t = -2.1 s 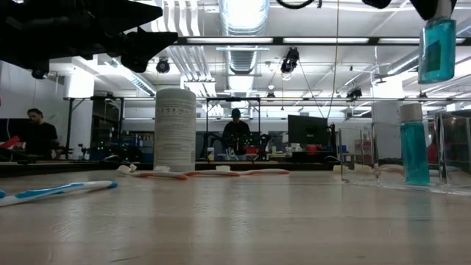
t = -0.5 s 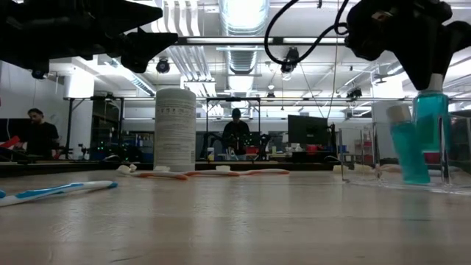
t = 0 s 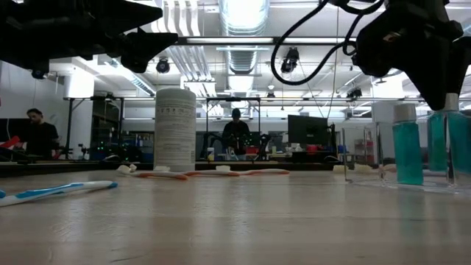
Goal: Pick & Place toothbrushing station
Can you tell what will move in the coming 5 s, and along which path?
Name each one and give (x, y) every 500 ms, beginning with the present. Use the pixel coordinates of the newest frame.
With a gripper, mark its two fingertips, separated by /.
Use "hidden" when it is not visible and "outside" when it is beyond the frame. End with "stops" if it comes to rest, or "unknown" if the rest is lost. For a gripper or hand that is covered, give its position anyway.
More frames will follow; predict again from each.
blue mouthwash bottle: (450, 135) (447, 142) (444, 146) (442, 146) (441, 146) (438, 146) (444, 146) stops
robot's left gripper: (177, 36)/(162, 14) (177, 36)/(162, 14) (177, 37)/(162, 14) (177, 39)/(162, 18) (177, 43)/(162, 22) (177, 43)/(162, 22) (177, 43)/(162, 22) (177, 43)/(162, 22) (177, 43)/(162, 22) (177, 45)/(162, 24) (177, 47)/(162, 26)
robot's right gripper: (441, 105)/(450, 107) (433, 114)/(442, 117) (428, 112)/(440, 115) (426, 110)/(442, 115) (425, 110)/(444, 114) (418, 95)/(434, 101) (420, 88)/(435, 94) (407, 77)/(421, 83) (354, 22)/(364, 32) outside outside

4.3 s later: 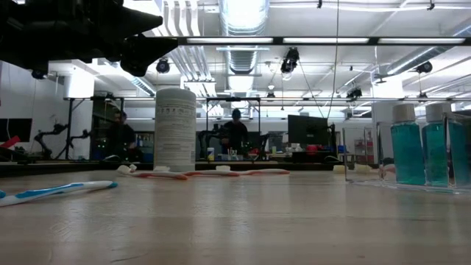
robot's left gripper: (177, 43)/(162, 22) (177, 45)/(162, 25) (177, 47)/(162, 27) (177, 49)/(162, 29) (177, 49)/(162, 30) stops
robot's right gripper: outside outside outside outside outside outside (355, 20)/(358, 24) (349, 54)/(352, 55) (315, 63)/(318, 64) (337, 87)/(339, 88) (342, 114)/(344, 115)

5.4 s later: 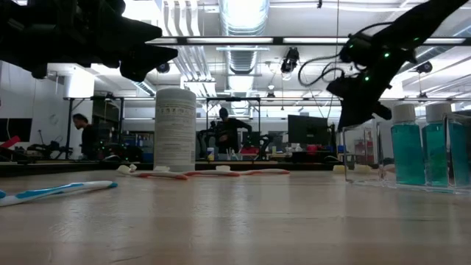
robot's right gripper: (339, 133)/(342, 134) (336, 160)/(339, 160) (332, 157)/(334, 158) (341, 161)/(343, 161) (341, 161)/(343, 161) (337, 160)/(339, 160) (335, 160)/(337, 160) (333, 160)/(336, 160) (336, 163)/(340, 164) (334, 171)/(338, 171) (336, 173)/(338, 173)

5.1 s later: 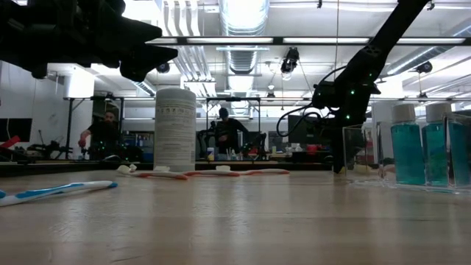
orange and white toothbrush: (370, 171) (369, 172) (369, 172) (358, 155) (347, 138) (342, 118) (341, 97) (346, 77) (358, 58) (361, 56) (366, 64)
robot's right gripper: (336, 173)/(338, 173) (337, 173)/(338, 173) (335, 172)/(336, 172) (318, 142)/(318, 142) (313, 116)/(314, 117) (316, 96)/(317, 97) (326, 64)/(326, 65) (336, 35)/(335, 36) (348, 10)/(346, 11) (350, 11)/(348, 13) (357, 16)/(355, 17)

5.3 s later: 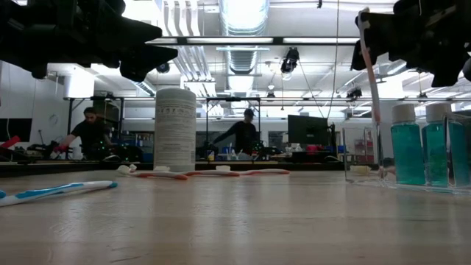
orange and white toothbrush: (370, 69) (367, 83) (367, 107) (368, 122) (369, 123) (368, 122) (363, 123) (360, 125) (356, 127) (353, 130) (353, 130)
robot's right gripper: (357, 18)/(355, 20) (349, 37)/(346, 39) (342, 59)/(340, 60) (338, 79)/(336, 80) (336, 80)/(335, 81) (338, 77)/(333, 81) (335, 77)/(331, 80) (333, 69)/(328, 74) (335, 67)/(327, 74) (321, 86)/(319, 93) (312, 100)/(312, 108)

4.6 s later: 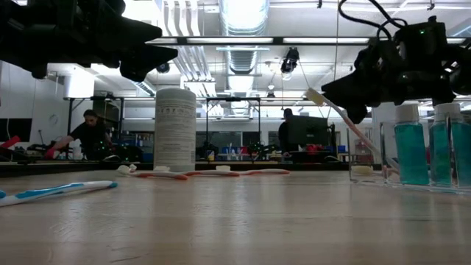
robot's right gripper: (320, 90)/(318, 97) (309, 101)/(309, 108) (315, 104)/(317, 110) (341, 94)/(345, 97) (351, 127)/(353, 128) (364, 152)/(365, 153) (371, 163)/(373, 163) (365, 170)/(367, 170) (355, 169)/(357, 169) (357, 170)/(359, 170) (359, 171)/(359, 171)

